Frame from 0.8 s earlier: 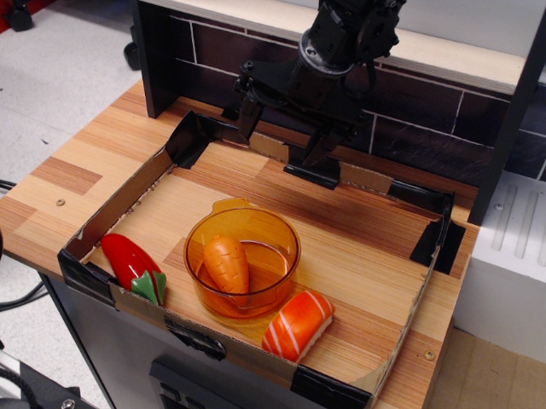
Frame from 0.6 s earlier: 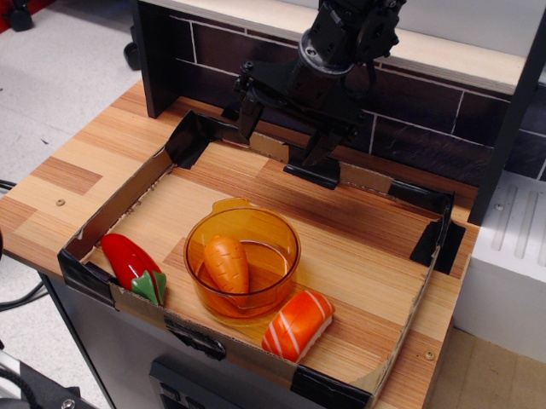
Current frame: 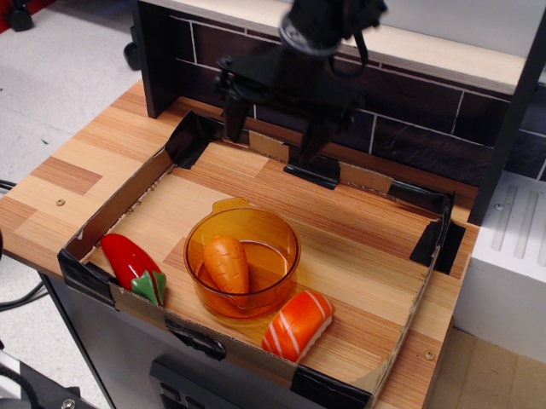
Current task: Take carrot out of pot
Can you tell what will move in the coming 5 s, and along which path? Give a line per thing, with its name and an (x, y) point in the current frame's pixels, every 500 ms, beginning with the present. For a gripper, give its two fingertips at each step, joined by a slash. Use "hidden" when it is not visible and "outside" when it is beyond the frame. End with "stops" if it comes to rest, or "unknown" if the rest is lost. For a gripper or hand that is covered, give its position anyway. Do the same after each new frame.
orange toy carrot: (227, 267) (227, 267) (227, 267) (227, 267) (227, 267) (233, 265) (238, 250) (250, 191) (238, 141) (191, 152) (167, 175)
black robot gripper: (233, 141)/(305, 162) (184, 173)/(263, 170) (197, 243)/(275, 233) (206, 261)/(281, 248) (205, 274)/(278, 259) (211, 281)/(268, 270) (215, 273)/(264, 262) (227, 218)/(276, 204) (217, 170)/(264, 155) (171, 180)/(216, 166) (144, 182)/(191, 168)

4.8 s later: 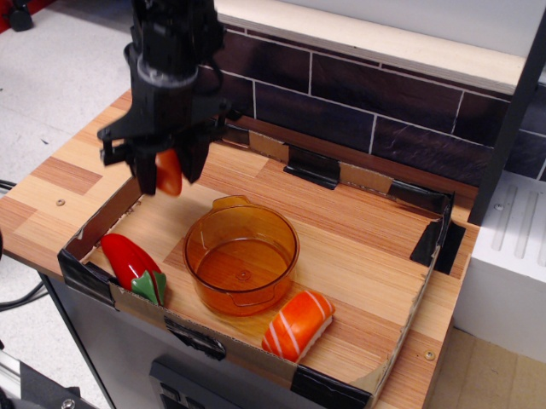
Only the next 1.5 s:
orange toy carrot: (168, 168) (165, 186) (163, 205) (160, 220)
black robot gripper: (148, 194)/(192, 182) (137, 164)/(189, 146) (127, 133)/(186, 110) (118, 109)/(184, 81)

